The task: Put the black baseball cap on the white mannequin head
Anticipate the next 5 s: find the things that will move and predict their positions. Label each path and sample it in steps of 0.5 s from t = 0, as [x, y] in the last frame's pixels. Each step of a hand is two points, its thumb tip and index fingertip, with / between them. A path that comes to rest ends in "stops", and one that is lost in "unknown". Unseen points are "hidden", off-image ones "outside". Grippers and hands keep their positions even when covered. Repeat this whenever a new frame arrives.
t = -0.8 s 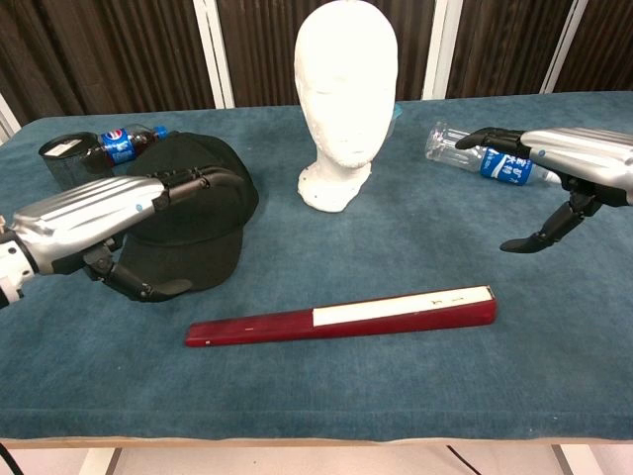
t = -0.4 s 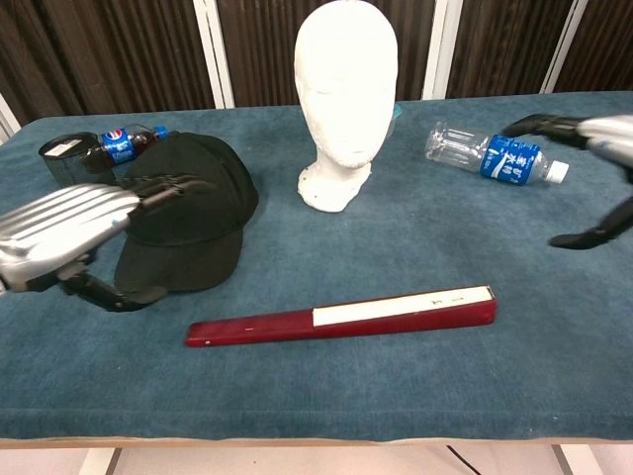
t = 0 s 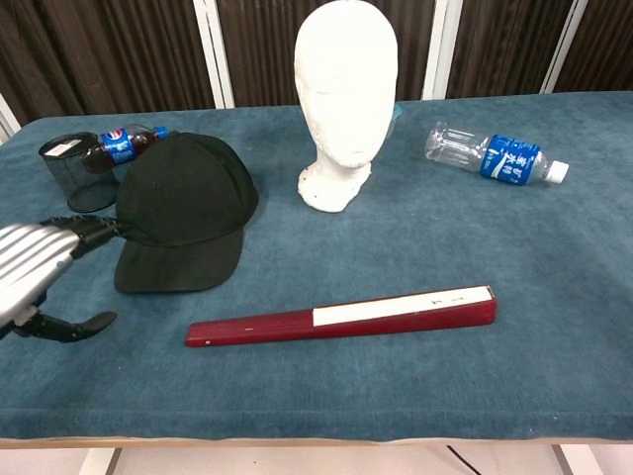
black baseball cap: [185, 211] [185, 211] [186, 211] [186, 204] [175, 177] [144, 89] [155, 3] [227, 0] [293, 2] [355, 15] [350, 43]
left robot hand: [116, 316]/[148, 236] [142, 306]/[164, 239] [163, 297]/[178, 242] [162, 281]/[179, 233] [131, 232]/[144, 186] [89, 176]/[95, 131] outside outside outside [340, 41]/[377, 1] [307, 107]/[361, 5]

